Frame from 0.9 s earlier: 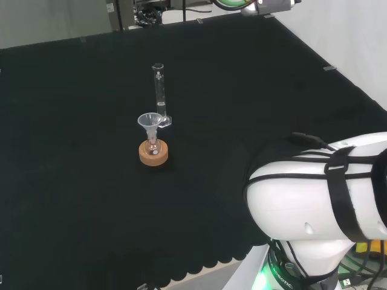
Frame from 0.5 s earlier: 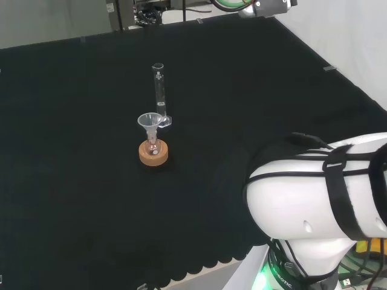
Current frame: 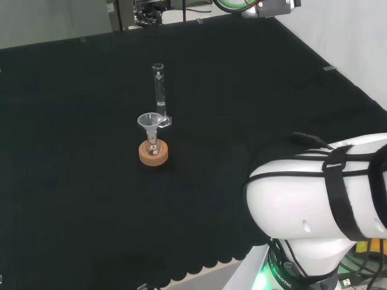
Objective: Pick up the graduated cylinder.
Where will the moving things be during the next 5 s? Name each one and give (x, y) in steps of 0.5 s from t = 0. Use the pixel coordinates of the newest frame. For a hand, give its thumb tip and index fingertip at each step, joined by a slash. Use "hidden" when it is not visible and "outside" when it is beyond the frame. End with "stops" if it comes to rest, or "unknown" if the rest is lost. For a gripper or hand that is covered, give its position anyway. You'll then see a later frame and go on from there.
white and black robot hand: outside outside outside (183, 35)/(191, 19) (168, 45)/(174, 26) (162, 63)/(166, 43) (170, 73)/(171, 52) (174, 83)/(173, 61) (173, 91)/(171, 67) (168, 94)/(166, 70) (163, 97)/(160, 73)

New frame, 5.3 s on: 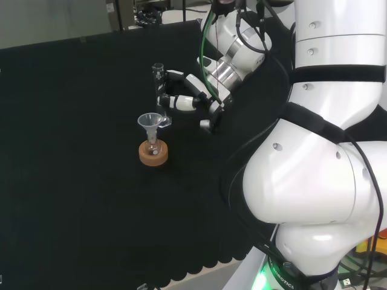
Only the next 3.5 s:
white and black robot hand: (160, 99)/(157, 75) (158, 100)/(155, 76) (157, 100)/(153, 78) (155, 101)/(151, 79) (154, 101)/(150, 79) stops

